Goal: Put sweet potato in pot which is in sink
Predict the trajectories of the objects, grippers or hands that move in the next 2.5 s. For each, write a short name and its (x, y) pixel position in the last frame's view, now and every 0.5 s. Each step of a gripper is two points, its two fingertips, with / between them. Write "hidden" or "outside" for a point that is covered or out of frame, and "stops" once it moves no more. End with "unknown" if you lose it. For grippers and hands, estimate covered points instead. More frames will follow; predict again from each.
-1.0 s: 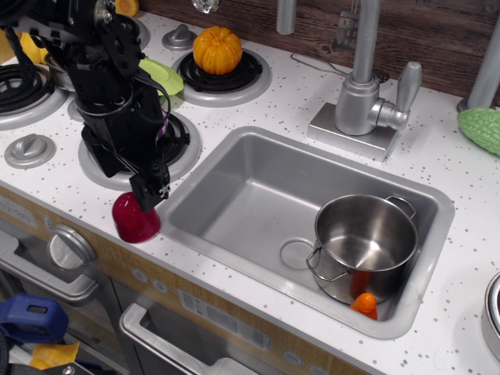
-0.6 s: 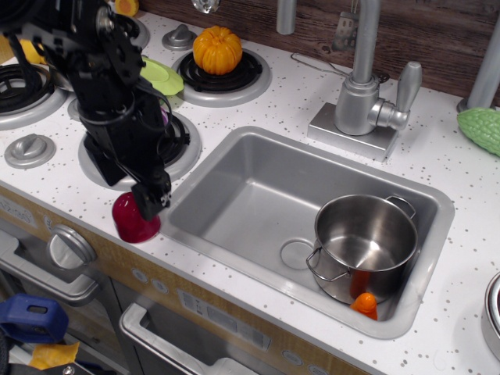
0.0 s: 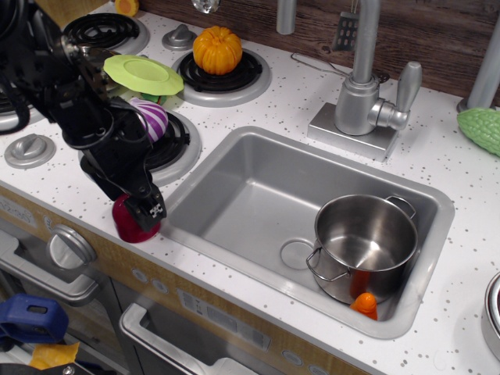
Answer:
dark red toy sweet potato: (136, 217) (138, 218) (148, 205) (234, 185) (308, 203) (349, 228)
black robot gripper: (147, 229)/(114, 198) (149, 230)/(121, 204) (164, 218)/(132, 191) (255, 196)/(213, 171) (333, 213)/(284, 191) (381, 226)/(326, 204)

